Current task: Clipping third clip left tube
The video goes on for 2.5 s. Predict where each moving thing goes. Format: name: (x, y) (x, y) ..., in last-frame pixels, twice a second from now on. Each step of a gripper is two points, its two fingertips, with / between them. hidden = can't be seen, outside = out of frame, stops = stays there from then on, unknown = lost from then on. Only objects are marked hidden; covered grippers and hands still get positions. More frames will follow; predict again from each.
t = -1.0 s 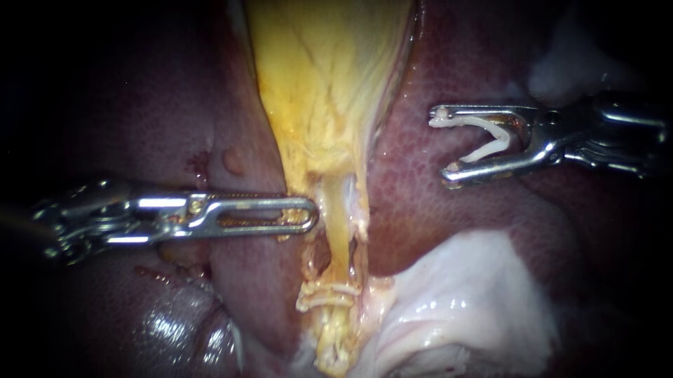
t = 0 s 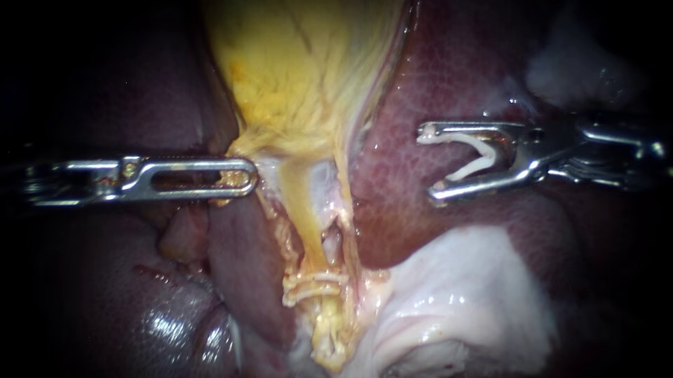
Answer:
white surgical clip: (463, 162) (421, 193) (379, 224) (336, 255) (316, 273) (307, 262)
right gripper: (419, 131)/(430, 196) (384, 164)/(389, 227) (349, 198)/(347, 257) (314, 231)/(306, 288) (281, 251)/(286, 306) (265, 240)/(277, 292)

